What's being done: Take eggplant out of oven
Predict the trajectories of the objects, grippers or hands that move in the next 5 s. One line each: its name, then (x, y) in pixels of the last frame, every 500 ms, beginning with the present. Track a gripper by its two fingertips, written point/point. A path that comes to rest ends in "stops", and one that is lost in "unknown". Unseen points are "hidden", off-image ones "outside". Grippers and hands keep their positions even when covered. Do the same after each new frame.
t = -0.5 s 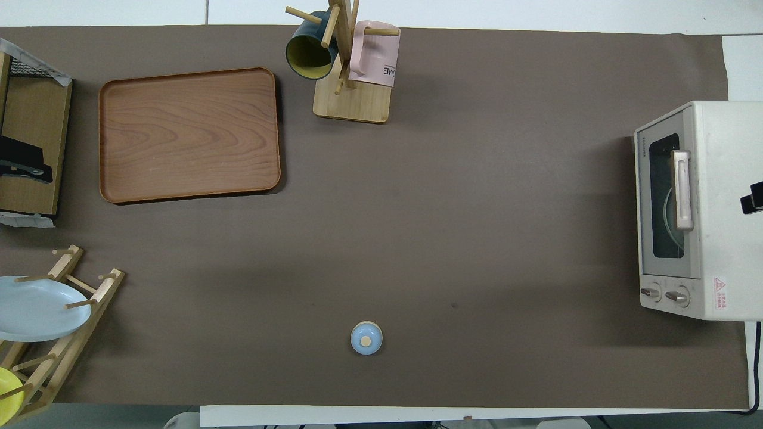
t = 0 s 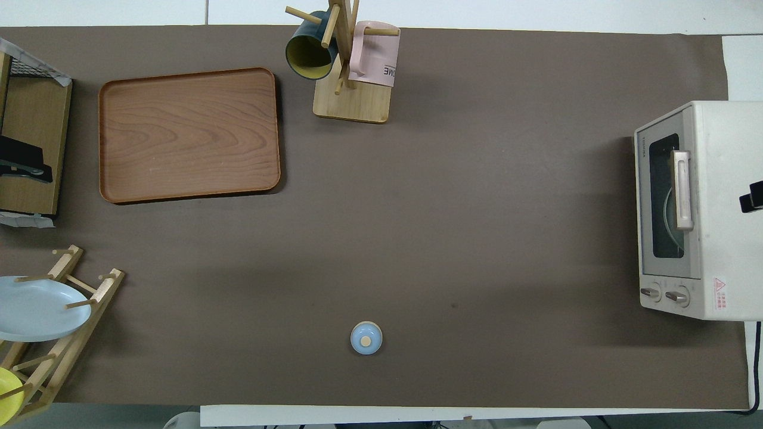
toaster oven door: (668, 193) (668, 193) (668, 193) (668, 193) (655, 193) (621, 197) (604, 201) stops
robot's left gripper: (41, 174)/outside (41, 174)/outside (41, 174)/outside (41, 174)/outside (41, 174)/outside (41, 174)/outside (41, 174)/outside (41, 174)/outside (42, 175)/outside (32, 185)/outside (30, 191)/outside
robot's right gripper: outside/(734, 209) (725, 201)/(691, 204) (666, 203)/(666, 203) (674, 205)/(674, 206) (663, 204)/(663, 204) (583, 191)/(583, 191) (551, 184)/(549, 184) (576, 176)/(552, 174) (613, 209)/(588, 204) (614, 215)/(606, 214) (552, 193)/(551, 193)

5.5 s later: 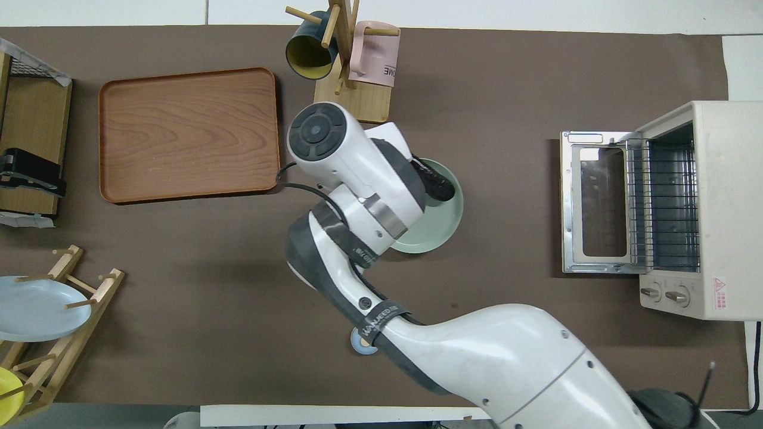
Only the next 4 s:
toaster oven door: (600, 203) (600, 203) (600, 203) (600, 203) (606, 201) (633, 196) (668, 193) stops
pale green plate: (417, 206) (383, 210) stops
dark purple eggplant: (422, 174) hidden hidden (377, 188) (364, 182) (292, 163) (183, 137) (202, 137) (200, 137)
robot's left gripper: (55, 189)/outside (95, 179)/(32, 183) (264, 199)/(216, 210) (380, 209)/(340, 223) (377, 202)/(355, 210) (295, 162)/(275, 170) (185, 144)/(165, 146) (179, 138)/(136, 145) (62, 163)/outside
robot's right gripper: (371, 192)/(370, 192) (338, 190)/(318, 180) (468, 167)/(456, 164) (526, 205)/(526, 205) (549, 206)/(548, 206) (609, 192)/(609, 192) (700, 186)/(670, 185) outside/(708, 199) (753, 202)/(691, 203)

